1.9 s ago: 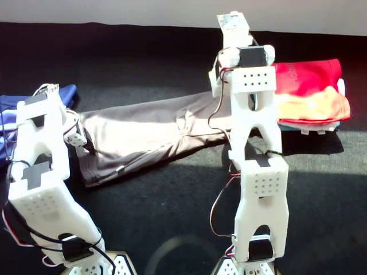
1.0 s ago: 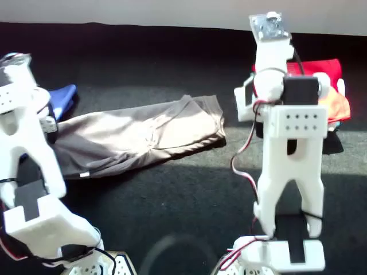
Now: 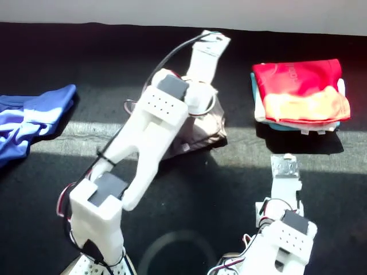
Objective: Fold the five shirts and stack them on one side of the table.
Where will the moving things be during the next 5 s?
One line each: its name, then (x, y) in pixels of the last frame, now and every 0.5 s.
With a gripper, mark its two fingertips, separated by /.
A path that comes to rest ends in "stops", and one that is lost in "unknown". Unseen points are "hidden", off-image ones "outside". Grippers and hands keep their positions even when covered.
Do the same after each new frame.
left gripper: (196, 116)/(192, 114) (195, 122)/(191, 120) (194, 128)/(189, 126) (198, 126)/(190, 125) (196, 109)/(184, 106) (189, 111)/(177, 109) (206, 127)/(197, 127) (208, 106)/(203, 105) (196, 95)/(190, 93) (191, 98)/(184, 97) (186, 101)/(177, 100)
right gripper: (267, 207)/(279, 210) (268, 206)/(279, 208) (268, 204)/(280, 206) (268, 203)/(280, 205) (268, 203)/(280, 205) (268, 203)/(280, 205) (268, 203)/(280, 205) (268, 203)/(280, 205) (268, 203)/(280, 205) (267, 198)/(279, 199) (266, 192)/(279, 193)

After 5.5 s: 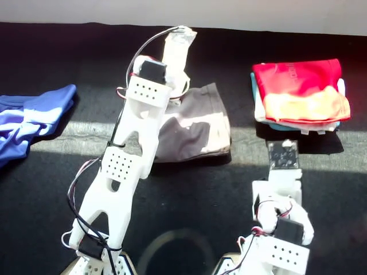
gray shirt: (183, 126) (183, 126) (183, 126) (193, 115) (205, 101) (219, 88) (263, 70) (308, 72) (312, 85) (314, 95) (315, 96)
left gripper: (181, 105)/(170, 103) (149, 108)/(139, 108) (118, 112)/(108, 113) (111, 112)/(102, 114) (111, 112)/(102, 113) (111, 111)/(102, 113) (111, 111)/(102, 113) (111, 111)/(102, 113) (111, 111)/(102, 113) (111, 111)/(102, 113) (78, 112)/(68, 115)
right gripper: (264, 186)/(279, 187) (239, 155)/(254, 155) (214, 124)/(229, 122) (215, 101)/(227, 100) (223, 81)/(231, 80) (231, 59)/(235, 59) (264, 32)/(269, 32) (315, 39)/(320, 40) (327, 59)/(331, 61) (334, 75)/(345, 79) (328, 70)/(343, 75)

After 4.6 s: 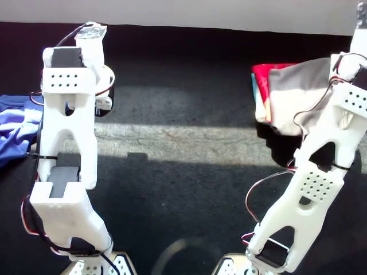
blue shirt: (28, 121) (28, 121) (28, 121) (28, 121) (43, 123) (82, 127) (120, 131) (120, 135) (120, 136) (118, 135) (106, 133)
left gripper: (111, 111)/(102, 113) (70, 112)/(59, 115) outside outside outside outside (175, 134)/(171, 133) (185, 141)/(175, 141) (202, 151)/(189, 149) (188, 144)/(181, 143) (117, 128)/(112, 128)
right gripper: (335, 77)/(349, 82) (326, 68)/(341, 73) (292, 59)/(309, 63) (272, 74)/(289, 76) (260, 116)/(277, 116) (269, 131)/(286, 132) (278, 146)/(294, 148) (278, 147)/(294, 149) (277, 148)/(294, 150) (276, 150)/(292, 152) (262, 143)/(279, 143)

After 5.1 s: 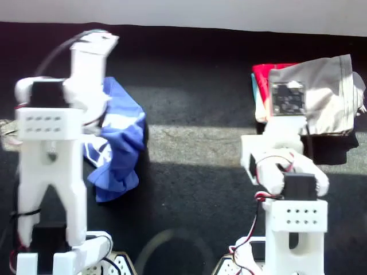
blue shirt: (103, 133) (75, 156) (59, 169) (53, 175) (53, 171) (53, 164) (82, 136) (121, 99) (138, 106) (149, 125) (159, 144)
left gripper: (100, 124)/(95, 124) (4, 187)/(1, 190) outside outside outside outside (50, 115)/(46, 117) (49, 78)/(45, 80) (55, 92)/(51, 94) (64, 121)/(60, 123) (72, 150)/(68, 152)
right gripper: (259, 141)/(275, 141) (175, 96)/(190, 91) (96, 122)/(109, 112) (85, 142)/(95, 132) (96, 133)/(102, 127) (107, 113)/(111, 109) (158, 76)/(162, 73) (229, 31)/(235, 30) (238, 40)/(244, 38) (231, 61)/(237, 59) (224, 82)/(230, 81)

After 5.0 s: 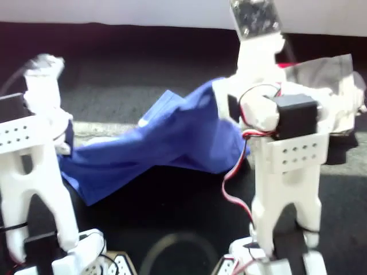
blue shirt: (159, 144) (157, 157) (156, 161) (155, 160) (154, 159) (151, 136) (157, 144) (166, 160) (179, 168) (173, 158) (153, 123)
left gripper: (72, 150)/(68, 152) (83, 185)/(78, 187) (84, 194)/(78, 195) (82, 194)/(77, 195) (71, 184)/(67, 186) (53, 144)/(49, 147) (32, 129)/(28, 132) (10, 123)/(6, 125) (2, 123)/(0, 126) (7, 111)/(5, 115) (32, 72)/(28, 74)
right gripper: (224, 82)/(230, 81) (211, 148)/(217, 146) (210, 162)/(216, 160) (210, 159)/(216, 157) (211, 150)/(217, 148) (238, 82)/(244, 80) (290, 64)/(298, 63) (347, 62)/(357, 64) (362, 96)/(366, 98) (343, 76)/(348, 77) (263, 18)/(269, 17)

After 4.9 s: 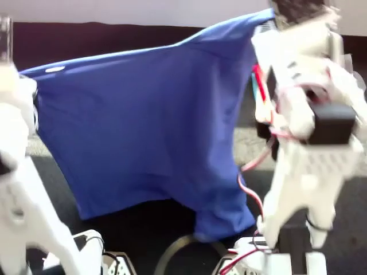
blue shirt: (154, 124) (149, 119) (144, 113) (146, 123) (154, 136) (153, 140) (155, 145) (158, 147) (158, 149) (157, 151) (156, 152)
left gripper: (28, 76)/(24, 78) (45, 55)/(41, 57) (49, 43)/(45, 45) (59, 70)/(55, 73) (72, 107)/(67, 108) (67, 108)/(62, 110) (67, 121)/(63, 123) (73, 152)/(68, 153) (77, 158)/(69, 157) (81, 159)/(71, 158) (85, 144)/(74, 143)
right gripper: (269, 19)/(275, 18) (238, 11)/(244, 9) (219, 9)/(224, 7) (200, 42)/(205, 40) (201, 64)/(206, 62) (210, 73)/(216, 70) (222, 78)/(227, 77) (227, 163)/(232, 162) (223, 174)/(231, 173) (219, 176)/(229, 174) (208, 139)/(221, 136)

